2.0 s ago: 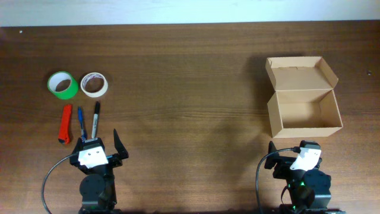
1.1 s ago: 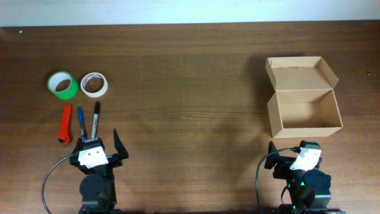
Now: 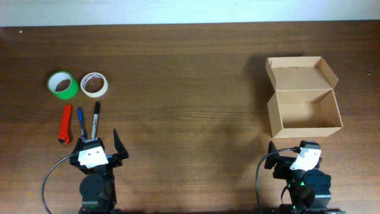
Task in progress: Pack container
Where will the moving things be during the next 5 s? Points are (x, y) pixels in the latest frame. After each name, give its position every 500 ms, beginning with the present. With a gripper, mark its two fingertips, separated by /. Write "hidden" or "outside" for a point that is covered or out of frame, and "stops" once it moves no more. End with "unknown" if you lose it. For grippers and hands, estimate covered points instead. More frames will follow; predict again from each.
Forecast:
open cardboard box: (303, 98) (303, 98) (303, 98) (303, 98) (303, 98) (303, 98) (303, 98) (303, 98) (302, 97) (289, 89) (257, 57)
robot's left gripper: (82, 139)/(113, 131) (82, 139)/(113, 131) (81, 139)/(112, 130) (59, 130)/(96, 120) (17, 70)/(55, 62) (2, 66)/(37, 55) stops
robot's right gripper: (272, 143)/(302, 146) (272, 143)/(302, 146) (272, 143)/(301, 146) (271, 139)/(301, 141) (295, 85)/(328, 90) (304, 84)/(332, 93) (289, 109)/(310, 119) (271, 108)/(291, 111) (273, 111)/(284, 111) (265, 107)/(266, 107) (239, 71)/(239, 71)

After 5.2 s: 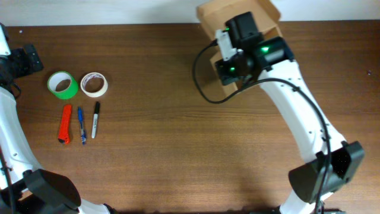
open cardboard box: (245, 44) (203, 55) (180, 73) (175, 80) (174, 81) (170, 75) (167, 77) (165, 81) stops
robot's right gripper: (222, 71)/(222, 71) (178, 89)/(178, 89) (172, 100)/(172, 100) (166, 105)/(166, 105) (166, 108)/(166, 108) (161, 103)/(161, 102) (159, 104)/(159, 104) (154, 111)/(158, 108) (151, 113)/(165, 103) (199, 51)/(220, 41) (333, 73)/(366, 83)

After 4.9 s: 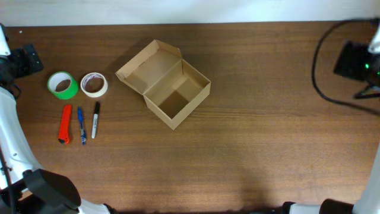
green tape roll: (62, 85) (62, 85) (62, 85) (62, 85) (62, 85) (63, 86) (64, 89) (64, 79) (64, 59) hidden (177, 68)
robot's left gripper: outside/(35, 56) (1, 66)/(36, 56) (46, 83)/(69, 74) (56, 84)/(79, 77) (52, 74)/(73, 72) (67, 90)/(82, 88) (71, 91)/(78, 90) (72, 96)/(72, 96) (58, 73)/(59, 73) (165, 45)/(165, 45) (187, 72)/(187, 73)
robot's right gripper: (340, 59)/(375, 68) (306, 99)/(336, 110) stops

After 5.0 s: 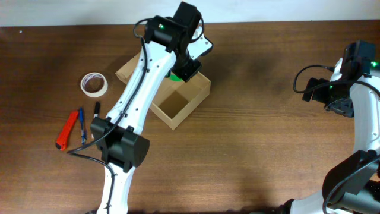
green tape roll: (177, 68) (180, 77) (182, 82) stops
robot's left gripper: (187, 72)/(187, 73) (190, 81)/(190, 81) (191, 86)/(191, 86) (190, 84)/(196, 88) (186, 71)/(190, 74) (110, 52)/(142, 66) (60, 99)/(77, 95) (75, 99)/(90, 96) (77, 89)/(89, 84) (83, 95)/(95, 90) (91, 96)/(91, 96)

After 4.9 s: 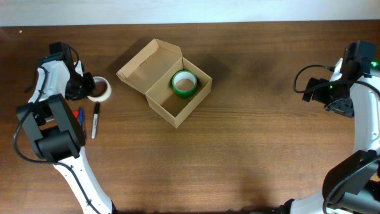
white masking tape roll: (98, 89) (99, 93) (93, 43) (181, 55) (184, 69) (185, 75) (186, 81) stops
robot's left gripper: (89, 97)/(93, 95) (90, 99)/(91, 98) (82, 49)/(82, 49) (168, 53)/(169, 53) (173, 74)/(173, 74) (175, 77)/(176, 77) (176, 81)/(177, 81) (173, 81)/(180, 82) (171, 63)/(179, 64) (121, 40)/(134, 42) (74, 120)/(86, 119)

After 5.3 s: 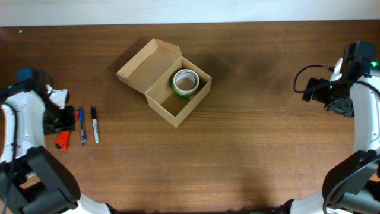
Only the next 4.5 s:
orange utility knife: (67, 130) (67, 130) (67, 130) (67, 130) (68, 128) (76, 104) (92, 53) (163, 50) (183, 67) (185, 75)
robot's left gripper: (64, 132)/(76, 130) (61, 130)/(74, 129) (62, 136)/(76, 136) (61, 135)/(72, 135) (68, 134)/(70, 134) (69, 124)/(72, 123) (76, 58)/(80, 58) (170, 54)/(173, 56) (178, 68)/(180, 70) (177, 79)/(180, 81)

